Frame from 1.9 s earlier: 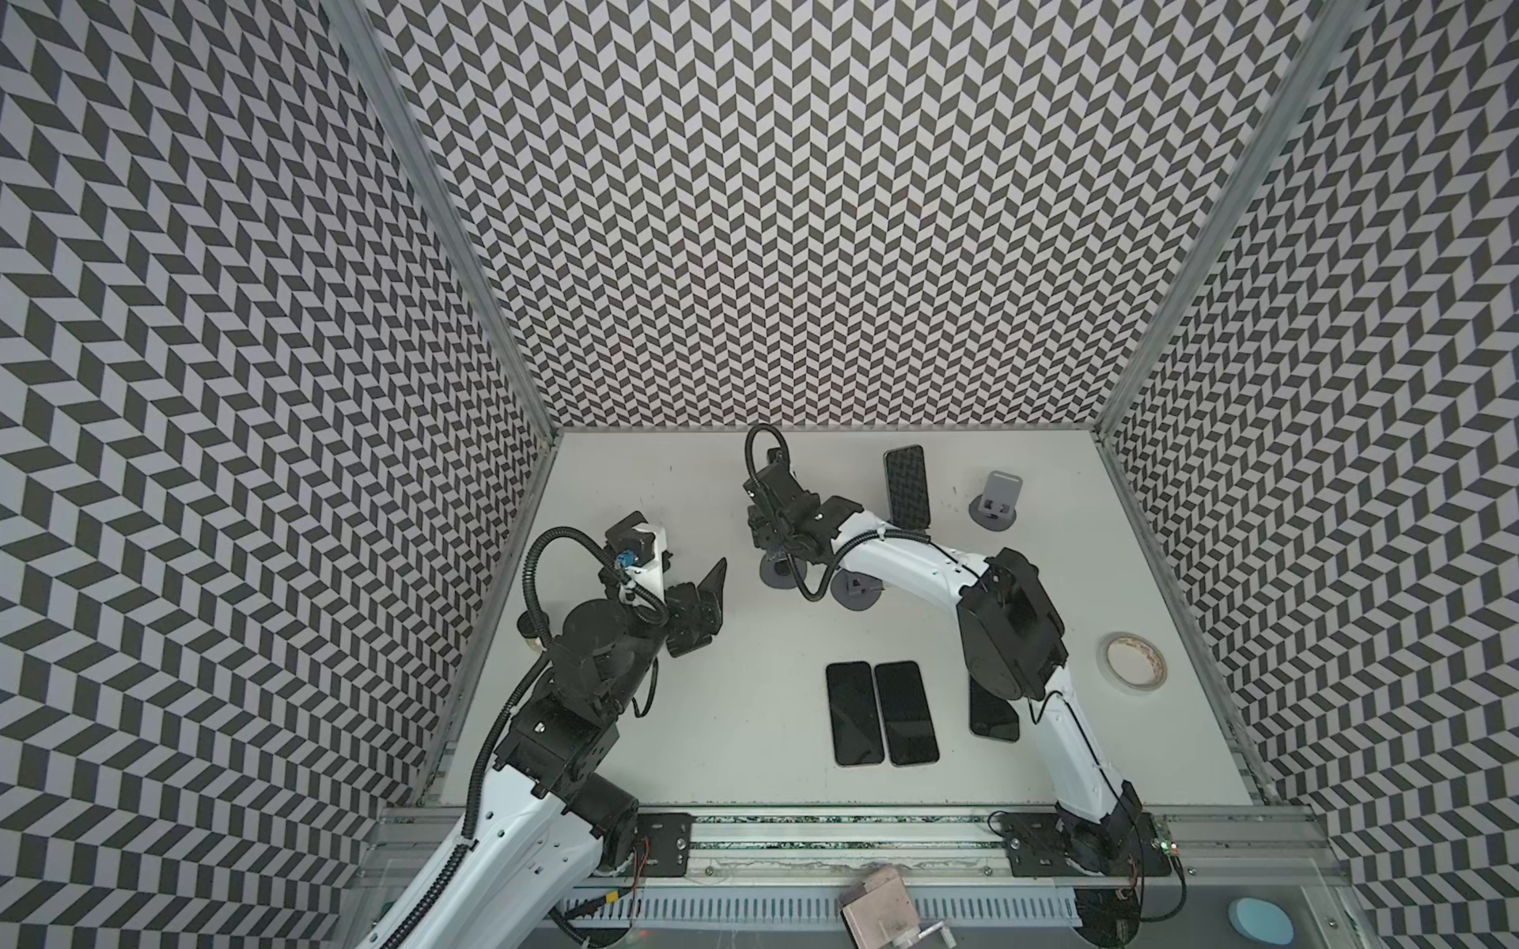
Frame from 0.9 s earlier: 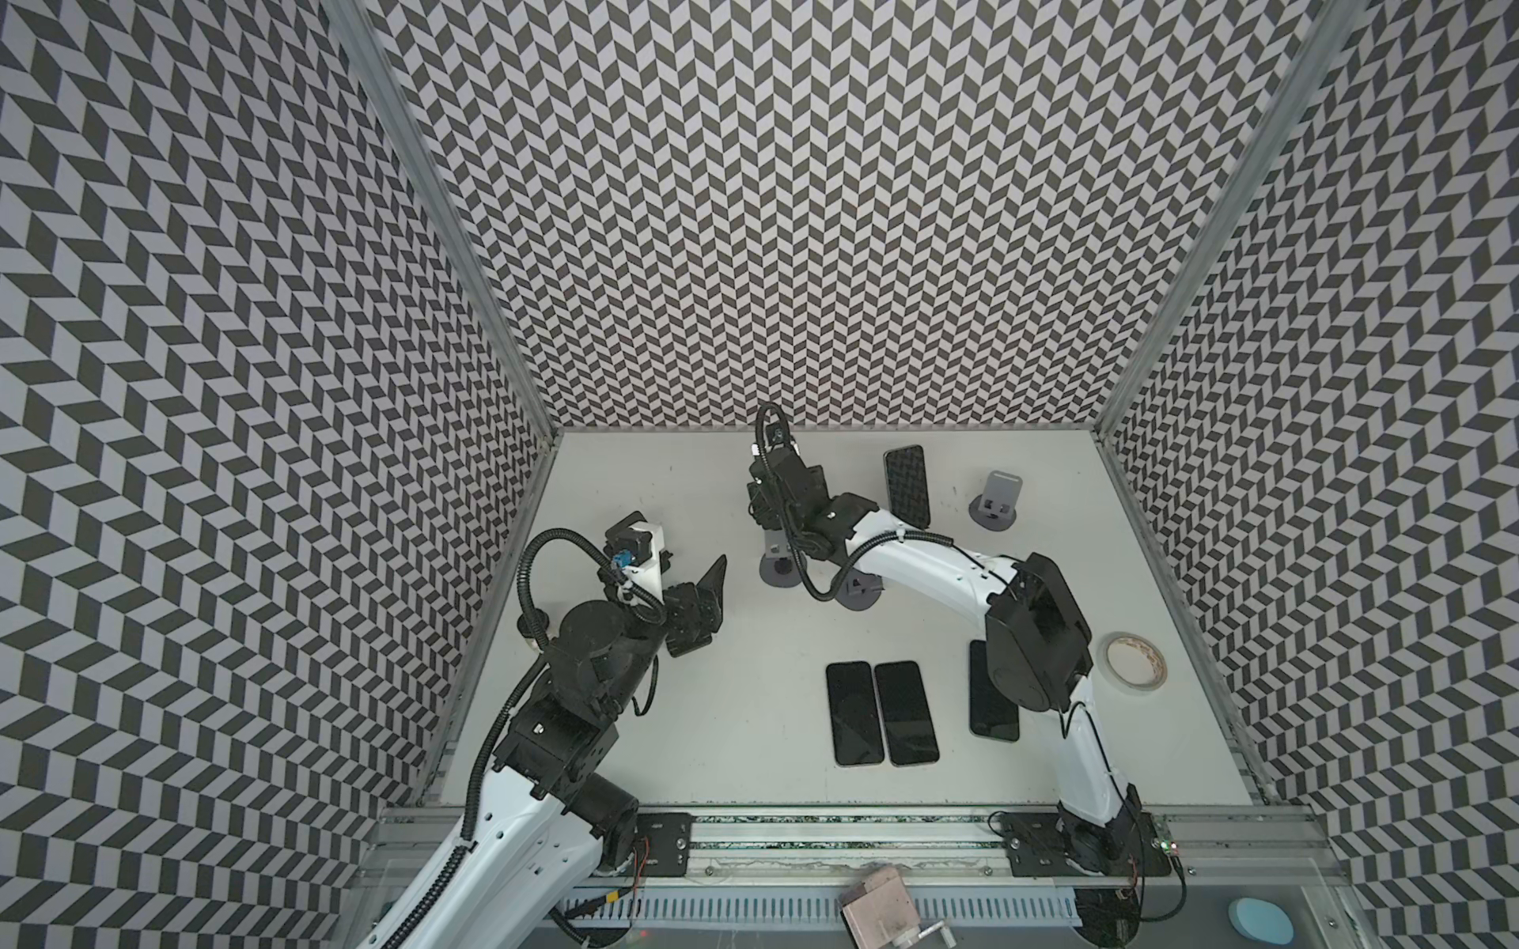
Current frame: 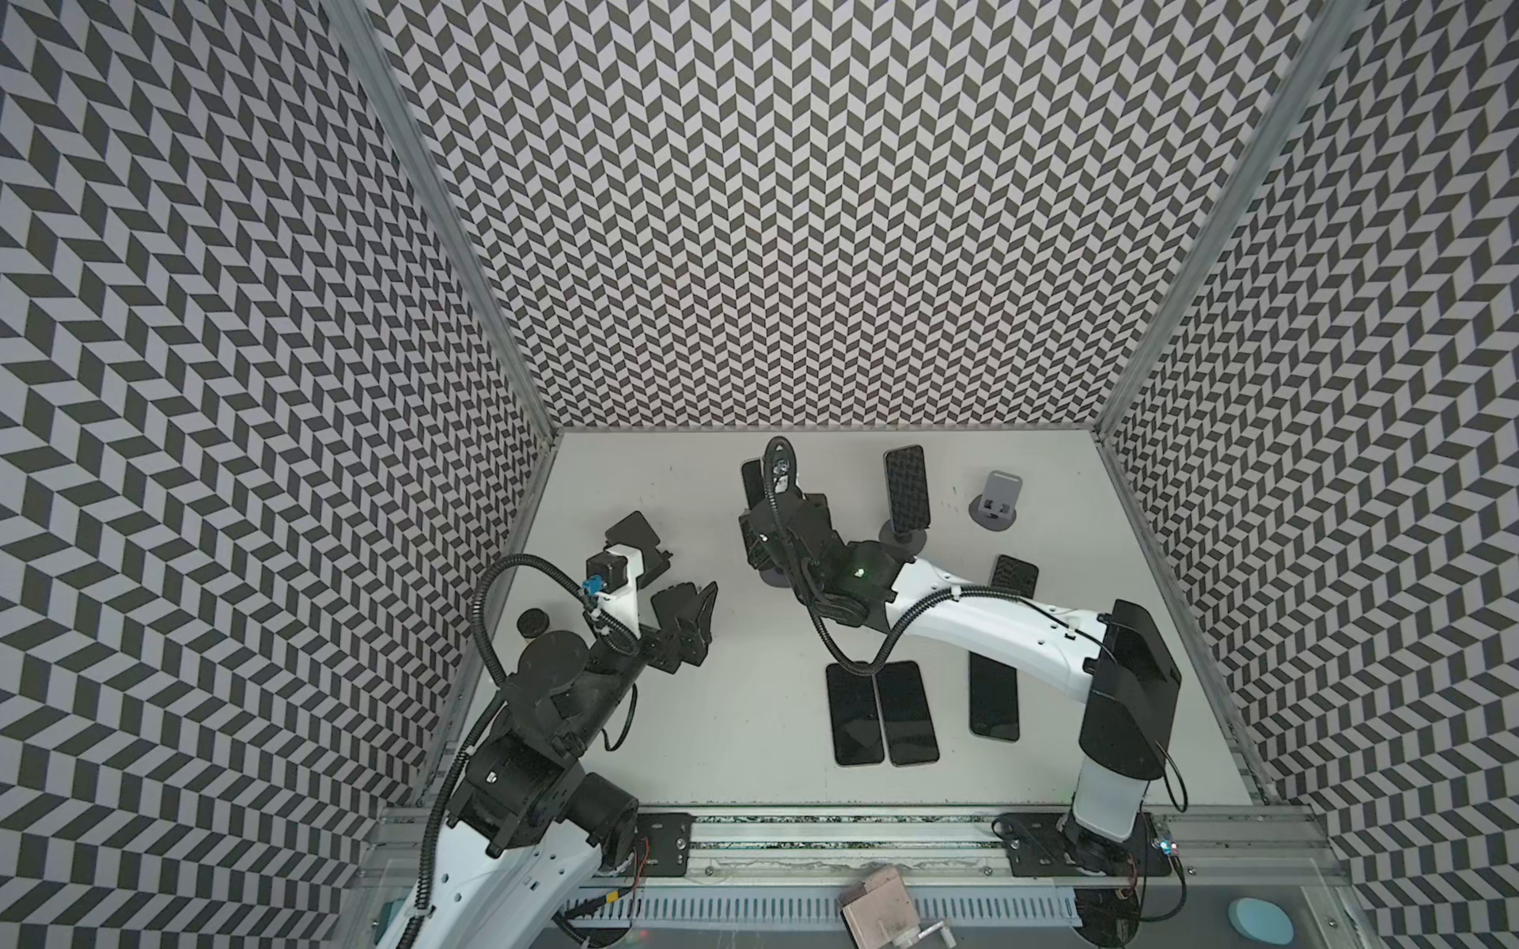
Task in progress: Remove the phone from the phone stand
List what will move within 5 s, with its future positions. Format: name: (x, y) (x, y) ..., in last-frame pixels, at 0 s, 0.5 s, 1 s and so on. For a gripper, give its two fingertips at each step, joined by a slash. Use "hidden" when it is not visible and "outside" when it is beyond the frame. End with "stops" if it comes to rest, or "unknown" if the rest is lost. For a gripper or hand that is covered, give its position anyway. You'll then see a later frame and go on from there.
black phone: (762, 503) (772, 554) (781, 604) (785, 645) (778, 672) stops
left gripper: (717, 581)/(672, 588) (717, 583)/(673, 591) (717, 586)/(674, 593) (718, 592)/(677, 598) (719, 599)/(681, 606) (715, 619)/(668, 619) (730, 666)/(699, 652) (729, 693)/(706, 676) (727, 692)/(705, 675) (730, 654)/(709, 640) (745, 572)/(732, 562)
right gripper: (741, 520)/(786, 508) (750, 567)/(796, 556) (760, 614)/(807, 605) (762, 652)/(811, 643) (755, 677)/(805, 668) (747, 683)/(798, 673) (745, 683)/(797, 674) (741, 682)/(799, 672) (734, 676)/(800, 664) (731, 643)/(793, 629) (765, 563)/(817, 552)

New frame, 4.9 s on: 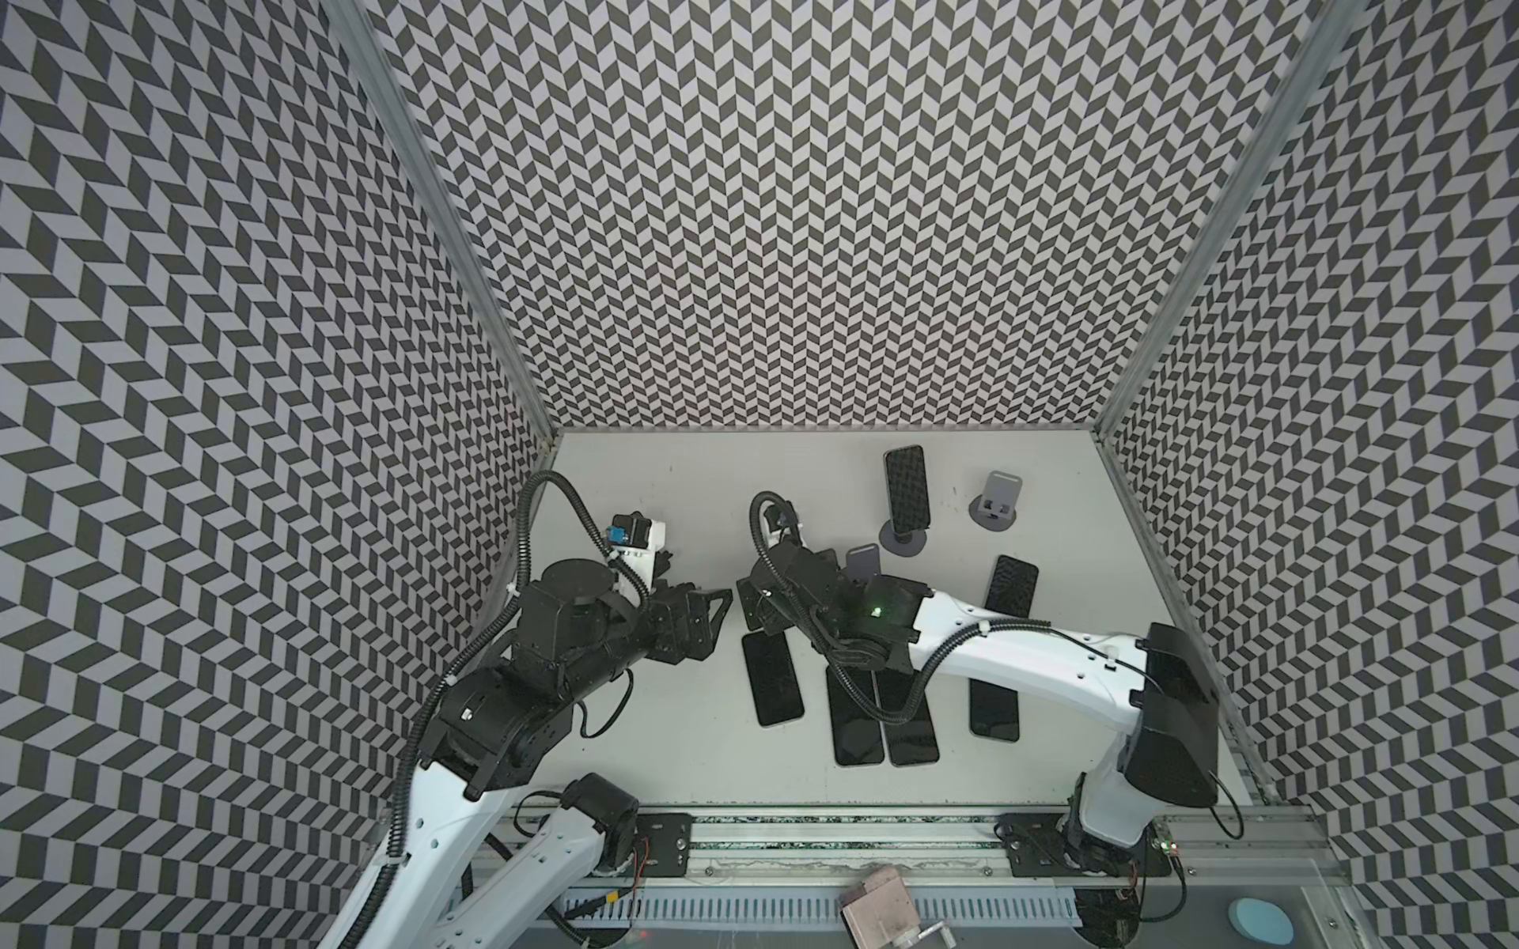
left gripper: (733, 595)/(717, 588) (790, 477)/(790, 458) (835, 453)/(835, 439) (861, 477)/(856, 462) (868, 487)/(865, 473) (876, 498)/(873, 484) (878, 504)/(873, 490) stops
right gripper: (738, 586)/(793, 574) (871, 470)/(914, 465) (916, 463)/(954, 465) (908, 468)/(953, 468) (901, 459)/(946, 459) (895, 451)/(940, 451) (888, 457)/(938, 457) (882, 462)/(936, 462) stops

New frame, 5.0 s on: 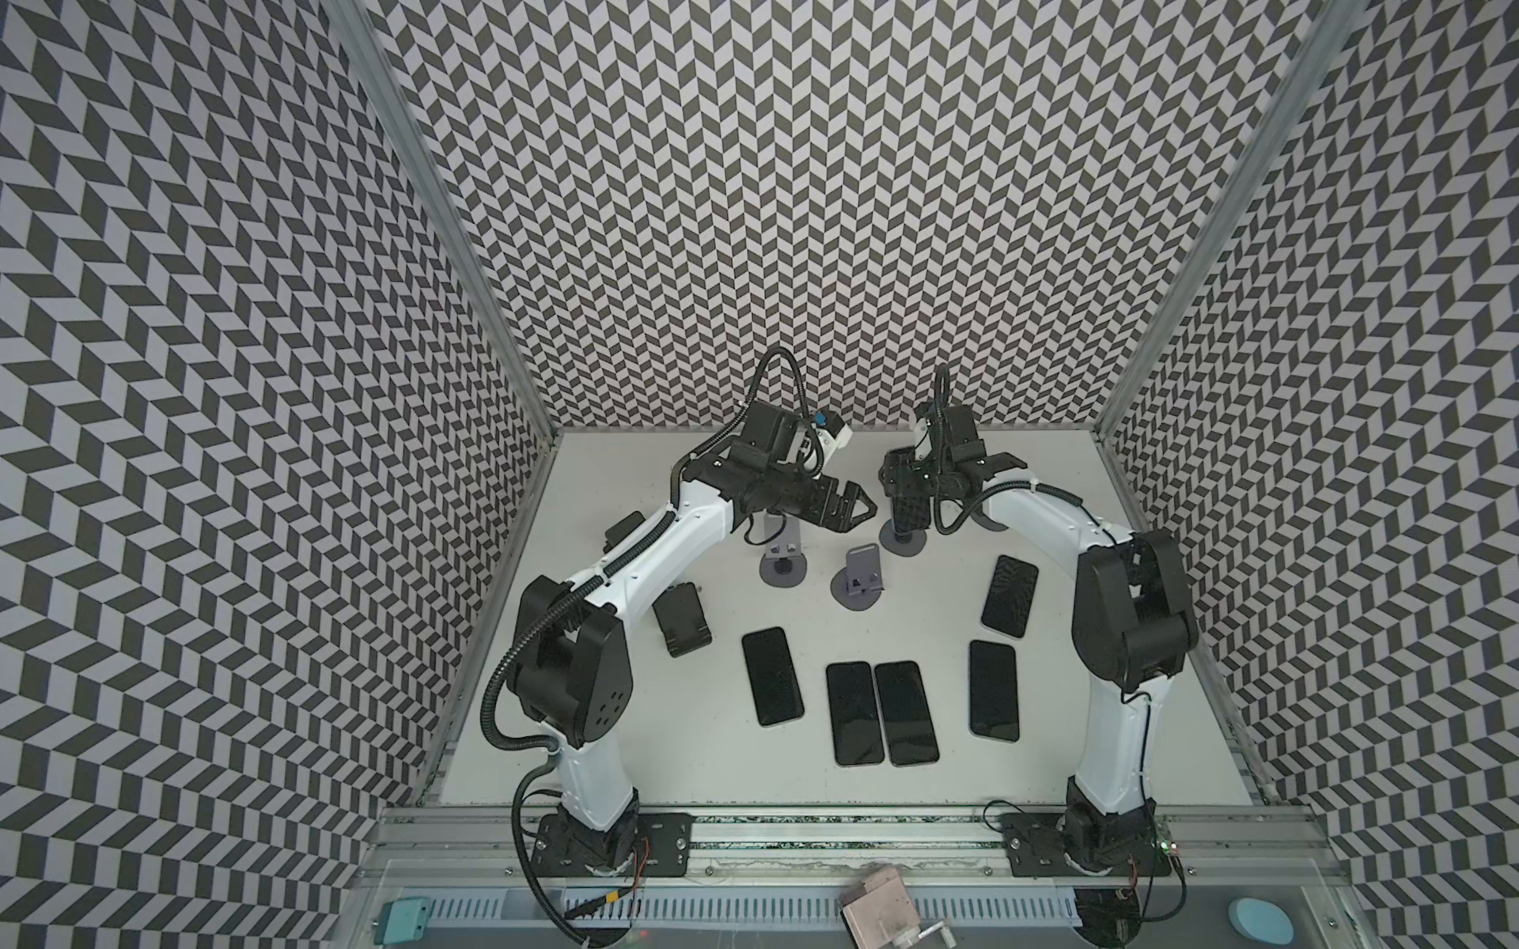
black phone: (907, 486) (907, 486) (909, 486) (913, 479) (921, 471) (923, 493) (937, 527) (952, 558) (953, 576) (949, 602) (949, 601)
left gripper: (876, 512)/(871, 498) (876, 512)/(871, 498) (876, 512)/(871, 498) (868, 517)/(865, 503) (859, 523)/(857, 509) (847, 549)/(849, 535) (853, 584)/(857, 569) (873, 614)/(878, 600) (892, 625)/(897, 611) (904, 632)/(909, 618) (916, 638)/(923, 624)
right gripper: (881, 472)/(930, 472) (885, 472)/(928, 472) (888, 472)/(930, 472) (891, 465)/(935, 465) (897, 457)/(942, 457) (900, 478)/(946, 478) (915, 512)/(962, 512) (928, 541)/(976, 541) (925, 559)/(977, 559) (921, 586)/(973, 586) (921, 584)/(973, 584)

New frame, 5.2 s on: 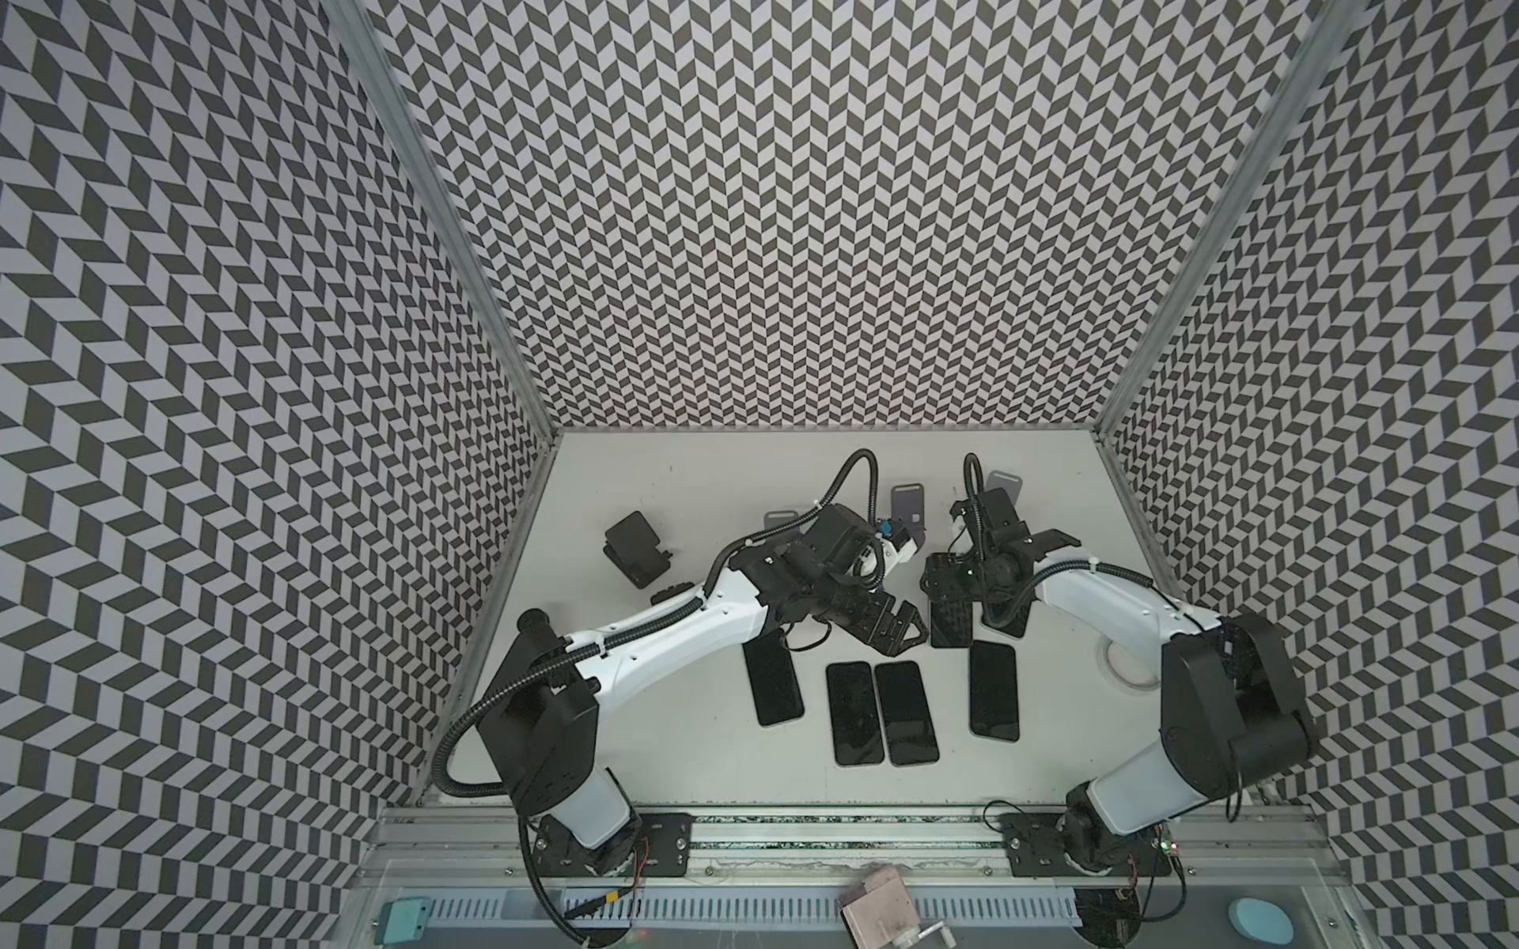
left gripper: (921, 641)/(928, 626) (921, 641)/(928, 626) (920, 641)/(927, 626) (919, 642)/(926, 625) (919, 640)/(926, 623) (919, 638)/(926, 619) (919, 633)/(926, 612) (917, 628)/(924, 606) (906, 616)/(913, 592) (879, 600)/(888, 572) (838, 588)/(852, 555)

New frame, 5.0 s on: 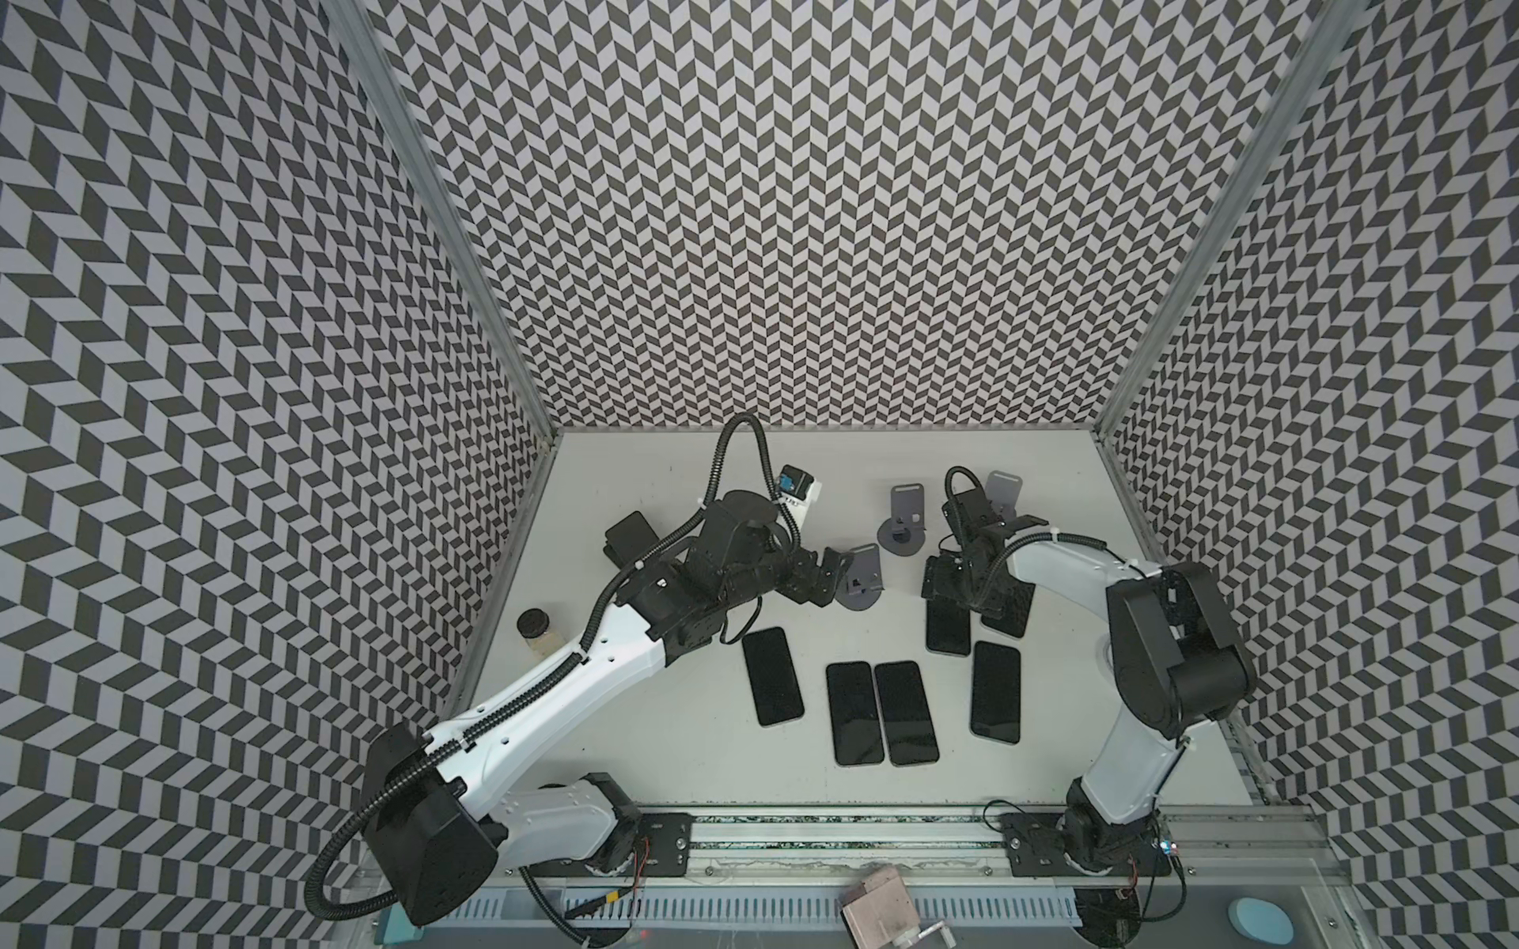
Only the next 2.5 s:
left gripper: (838, 588)/(852, 555) (768, 582)/(780, 537) (674, 496)/(634, 508) (667, 539)/(641, 515) (684, 562)/(653, 558) (687, 558)/(661, 558)
right gripper: (921, 588)/(980, 591) (942, 559)/(995, 563) (976, 515)/(1016, 515) (976, 541)/(1016, 546) (999, 558)/(1030, 567) (999, 548)/(1032, 565)

